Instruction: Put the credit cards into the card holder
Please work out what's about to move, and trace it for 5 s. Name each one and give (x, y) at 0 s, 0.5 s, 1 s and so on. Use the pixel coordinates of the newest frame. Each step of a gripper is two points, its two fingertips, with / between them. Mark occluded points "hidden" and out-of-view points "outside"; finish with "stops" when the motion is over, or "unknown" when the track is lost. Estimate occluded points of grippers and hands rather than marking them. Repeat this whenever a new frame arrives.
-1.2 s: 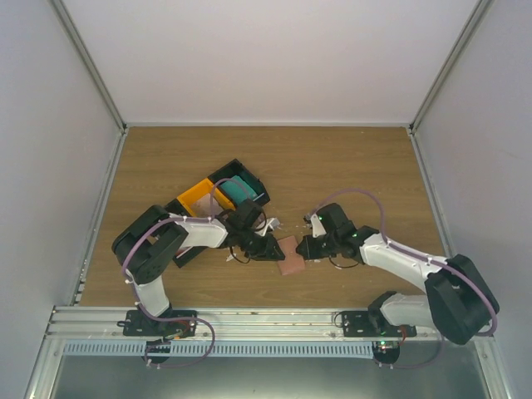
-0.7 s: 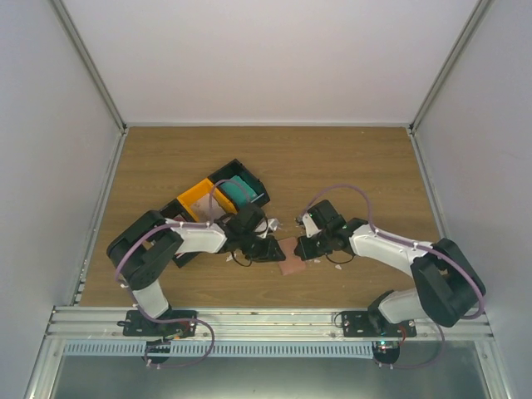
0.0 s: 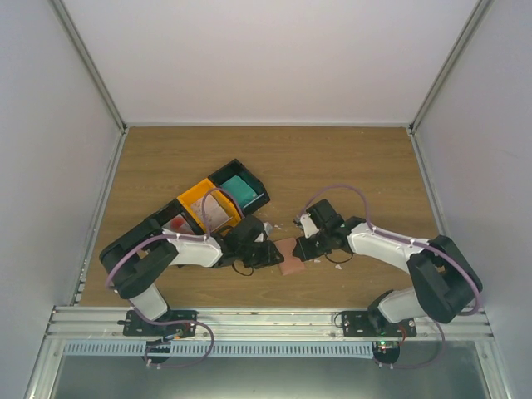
robot's left gripper: (276, 261)/(283, 259) (278, 260)/(283, 259) (279, 260)/(284, 259) (280, 260)/(284, 259) (282, 259)/(286, 258) (282, 260)/(286, 258) (282, 260)/(286, 259) (281, 257)/(288, 256) (259, 226)/(280, 226) (206, 192)/(236, 199) (158, 191)/(190, 197)
robot's right gripper: (294, 254)/(295, 254) (293, 254)/(294, 254) (292, 253)/(293, 253) (292, 253)/(293, 253) (294, 252)/(294, 252) (294, 253)/(295, 253) (294, 254)/(295, 254) (290, 248)/(298, 246) (315, 206)/(337, 206) (364, 196)/(400, 199) (393, 199)/(428, 207)

